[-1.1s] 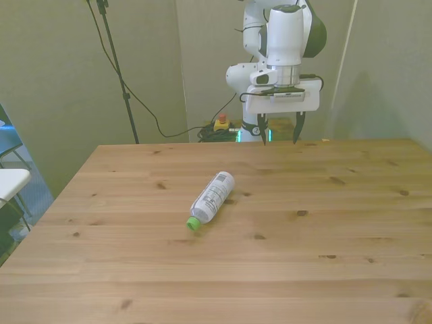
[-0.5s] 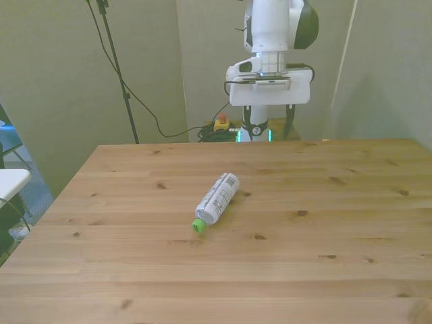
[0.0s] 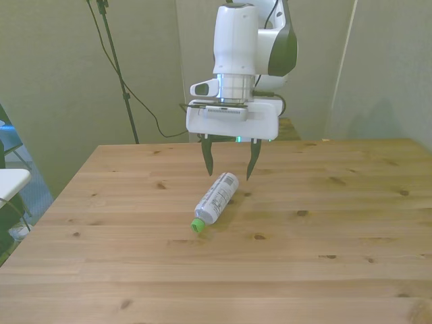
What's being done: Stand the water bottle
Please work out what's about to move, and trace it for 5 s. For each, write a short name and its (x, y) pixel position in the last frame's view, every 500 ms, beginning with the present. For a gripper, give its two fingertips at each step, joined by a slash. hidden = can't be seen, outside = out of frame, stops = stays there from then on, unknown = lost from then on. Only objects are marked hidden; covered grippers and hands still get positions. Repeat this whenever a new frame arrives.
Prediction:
white water bottle with green cap: (216, 200) (216, 200) (216, 200) (216, 200) (215, 200) (218, 200) (225, 198) (279, 179) (284, 181) (282, 204) (283, 232)
gripper: (215, 171)/(248, 175) (189, 197)/(221, 206) (187, 213)/(216, 223) (188, 217)/(217, 227) (190, 221)/(213, 229) (196, 225)/(207, 229) (211, 219)/(219, 222) (263, 174)/(274, 176) (275, 161)/(287, 163) (277, 185)/(291, 188) (275, 209)/(288, 214)

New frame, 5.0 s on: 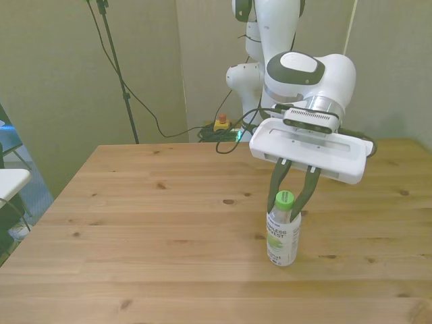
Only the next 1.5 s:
gripper: (275, 209)/(288, 214) (276, 209)/(289, 214) (276, 209)/(303, 218) (277, 172)/(319, 184)

